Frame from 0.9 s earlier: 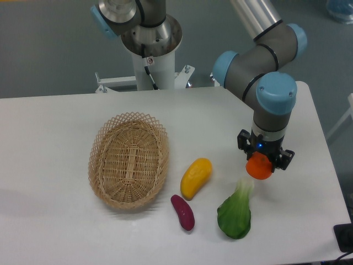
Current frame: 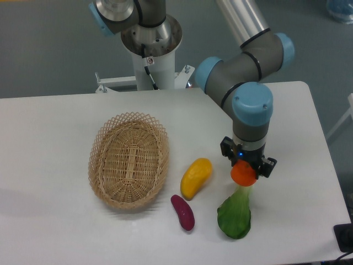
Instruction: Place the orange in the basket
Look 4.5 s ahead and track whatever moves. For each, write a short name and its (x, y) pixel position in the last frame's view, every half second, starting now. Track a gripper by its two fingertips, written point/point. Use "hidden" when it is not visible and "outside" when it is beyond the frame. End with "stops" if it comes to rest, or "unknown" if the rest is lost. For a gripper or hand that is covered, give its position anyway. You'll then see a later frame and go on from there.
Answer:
orange: (244, 173) (216, 179) (189, 184) (157, 185) (135, 181) (130, 183) stops
gripper: (255, 176)/(235, 166) (232, 180)/(213, 171) (198, 187)/(180, 176) (169, 188)/(152, 177) (144, 183)/(129, 171) (140, 183)/(118, 167) (142, 186)/(120, 170) (188, 184)/(160, 172) (255, 170)/(225, 158) (273, 167)/(243, 152)

